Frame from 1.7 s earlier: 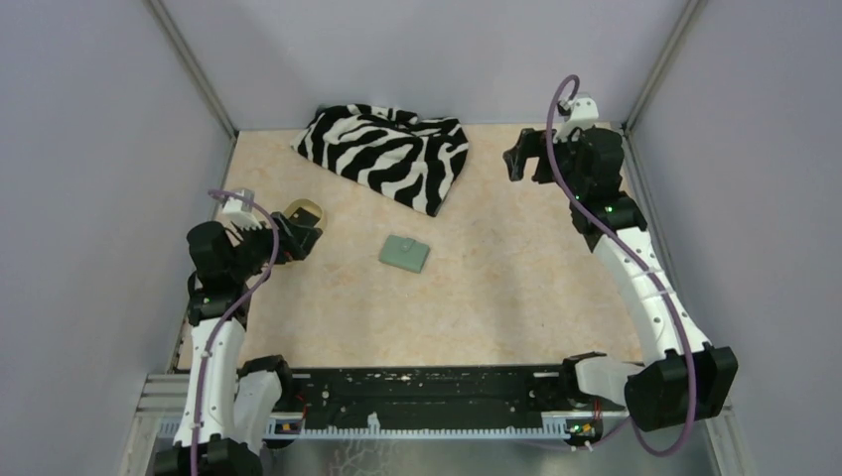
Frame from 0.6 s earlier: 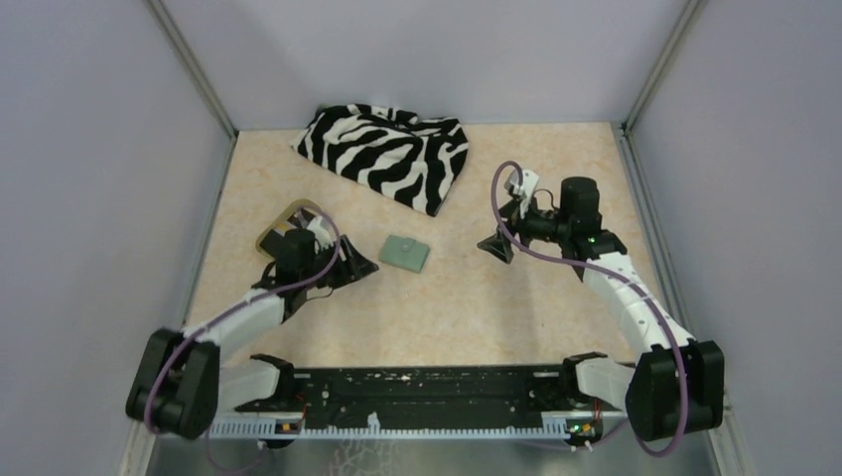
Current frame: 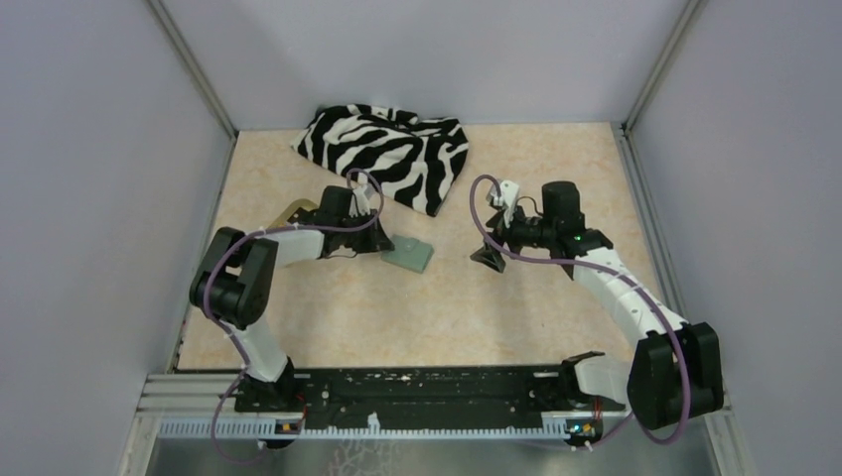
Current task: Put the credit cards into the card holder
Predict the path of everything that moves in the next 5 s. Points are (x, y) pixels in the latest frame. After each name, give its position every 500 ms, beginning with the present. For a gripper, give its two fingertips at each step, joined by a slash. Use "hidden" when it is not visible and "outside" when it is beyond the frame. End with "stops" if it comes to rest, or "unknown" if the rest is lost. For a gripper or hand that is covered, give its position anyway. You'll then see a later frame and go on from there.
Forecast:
green card holder: (408, 254) (433, 285) (451, 307) (453, 309) (454, 307) stops
robot's left gripper: (390, 248)/(393, 247) (420, 281)/(420, 281) (434, 292)/(434, 292) (437, 294)/(437, 294) stops
robot's right gripper: (471, 255)/(485, 226) (467, 298)/(467, 262) (459, 310)/(453, 289) (460, 308)/(455, 293) (458, 305)/(456, 297) (457, 295)/(457, 295) (458, 288)/(458, 288) (460, 273)/(460, 273) (456, 295)/(456, 274) (458, 308)/(456, 292) (458, 296)/(458, 295)

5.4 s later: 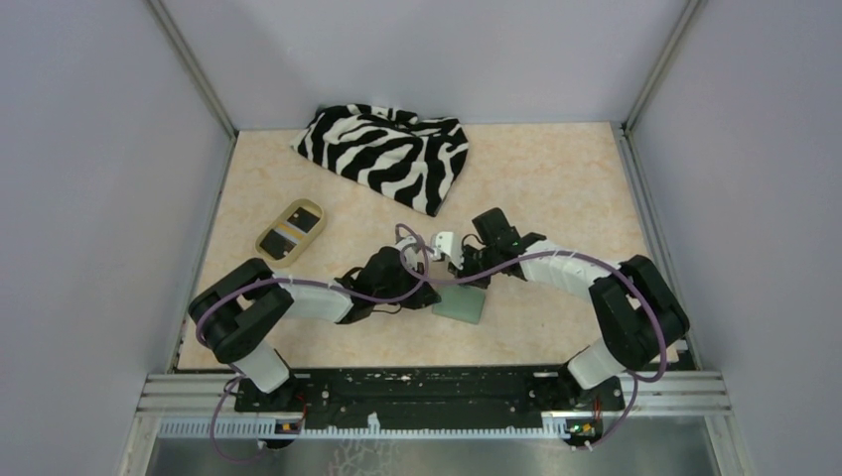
green card holder: (459, 302) (466, 289) (472, 275) (477, 266) (474, 273) (474, 276) (473, 279) (472, 277) (470, 275) (472, 268) (476, 255)
robot's left gripper: (440, 299)/(440, 299) (426, 289)/(438, 289) (409, 279)/(430, 282) (425, 291)/(435, 295) (433, 286)/(444, 287) (436, 285)/(450, 289) (438, 291)/(447, 293) (445, 287)/(452, 289) (438, 294)/(445, 296) (432, 296)/(440, 299) (425, 290)/(437, 294)
robot's right gripper: (459, 281)/(459, 281) (472, 243)/(472, 242) (468, 243)/(468, 243) (479, 237)/(479, 237) (472, 240)/(472, 240) (481, 231)/(482, 230) (481, 244)/(494, 229) (489, 305)/(481, 273) (483, 288)/(480, 269) (477, 259)/(477, 258) (473, 252)/(473, 252)

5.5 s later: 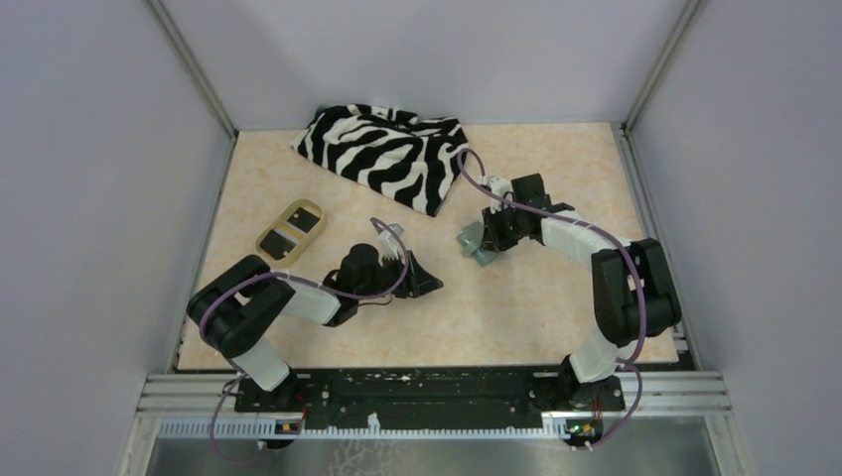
green card holder: (480, 243) (464, 252) (468, 245) (465, 245) (460, 247) (455, 250) (461, 245) (467, 241) (451, 228) (443, 215) (443, 214)
robot's left gripper: (431, 282)/(442, 283) (430, 284)/(440, 282) (432, 273)/(442, 268) (436, 267)/(447, 262) (435, 260)/(444, 256) (436, 259)/(444, 257) (437, 259)/(446, 258) (424, 264)/(433, 263) (414, 260)/(421, 259) (417, 265)/(423, 268) (431, 245)/(431, 252)
robot's right gripper: (481, 247)/(481, 247) (474, 238)/(474, 238) (492, 231)/(492, 231) (500, 233)/(500, 233) (507, 234)/(508, 234) (466, 253)/(482, 225) (462, 257)/(476, 243) (485, 239)/(485, 239) (463, 228)/(464, 228) (461, 218)/(461, 218) (461, 220)/(461, 220)

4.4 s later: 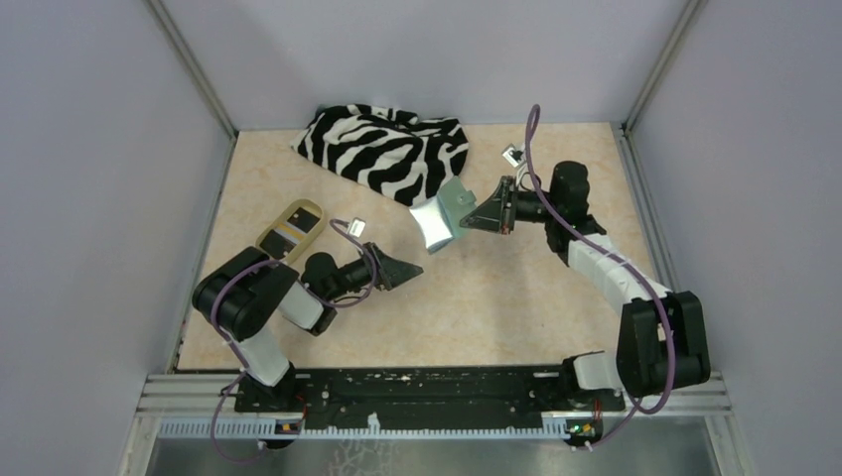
green card holder: (443, 216) (443, 214) (441, 214) (441, 237) (438, 278) (438, 297) (436, 290) (437, 288) stops
robot's left gripper: (415, 266)/(422, 268) (429, 247)/(430, 254) (430, 247)/(430, 247) (427, 253)/(427, 253) (422, 306)/(422, 306) (416, 317)/(416, 317) (414, 310)/(414, 310) (415, 309)/(415, 309) (417, 304)/(417, 304) (413, 300)/(415, 299) (385, 280)/(393, 281)
robot's right gripper: (461, 220)/(461, 220) (461, 219)/(461, 219) (461, 220)/(461, 220) (471, 221)/(480, 214) (461, 248)/(468, 232) (453, 271)/(458, 263) (455, 281)/(462, 272) (448, 283)/(454, 275) (434, 285)/(440, 279) (427, 292)/(432, 288) (436, 274)/(441, 264)

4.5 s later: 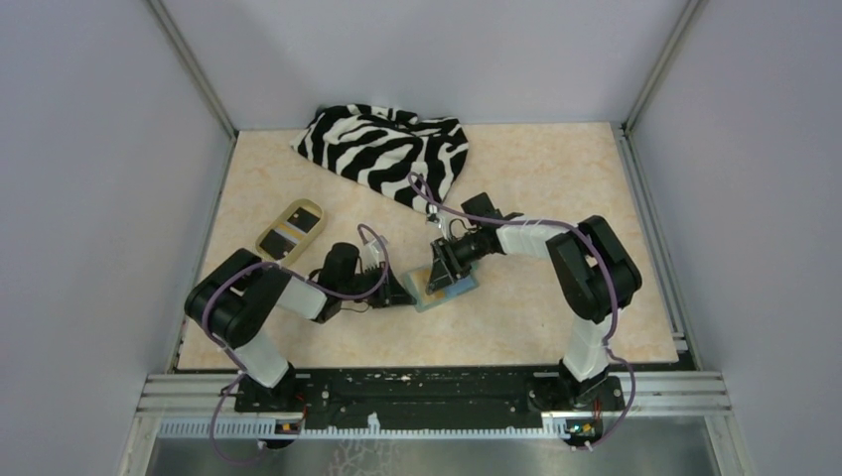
tan oval tray of cards: (291, 231) (291, 231) (291, 231) (292, 235) (298, 240) (328, 253) stops
robot's left gripper: (413, 299)/(414, 299) (382, 276)/(393, 277) (305, 223)/(337, 212) (301, 219)/(311, 213) (331, 233)/(331, 233) (362, 253)/(362, 253) (311, 235)/(341, 234) (301, 232)/(327, 237) (309, 248)/(323, 251) (308, 249)/(315, 251) (296, 244)/(306, 246)
robot's right gripper: (427, 292)/(432, 288) (437, 272)/(442, 261) (441, 254)/(445, 235) (443, 263)/(448, 244) stops

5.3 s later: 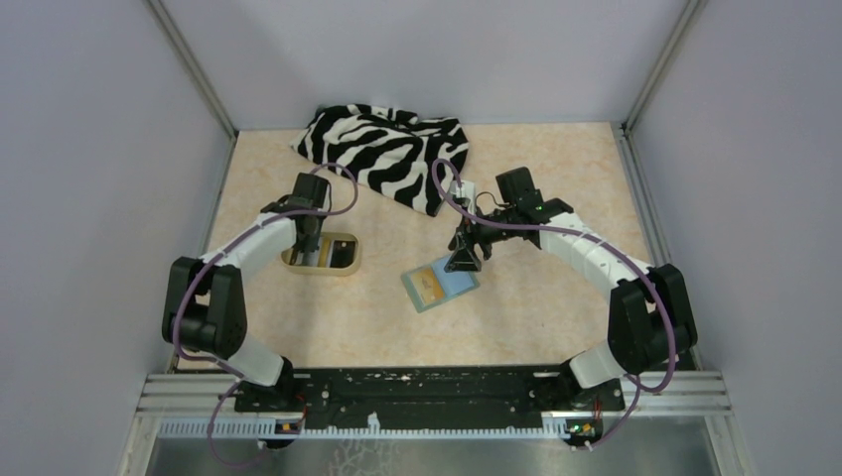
tan oval tray of cards: (321, 254) (315, 254) (312, 253) (309, 253) (310, 252) (313, 252) (316, 252) (307, 252) (304, 252) (314, 252) (327, 251)
robot's left gripper: (294, 245)/(301, 246) (288, 245)/(293, 246) (285, 245)/(291, 245) (288, 246)/(288, 246) (301, 245)/(301, 245) (301, 245)/(301, 245) (294, 246)/(294, 246) (287, 249)/(287, 249) (282, 248)/(282, 248) (300, 248)/(300, 248) (321, 247)/(321, 247)
robot's right gripper: (444, 268)/(448, 249) (444, 270)/(448, 251) (444, 270)/(447, 252) (443, 271)/(446, 253) (443, 273)/(446, 255) (441, 278)/(444, 261) (440, 283)/(442, 265) (439, 284)/(441, 266) (438, 288)/(440, 271) (437, 287)/(438, 270) (428, 281)/(431, 265)

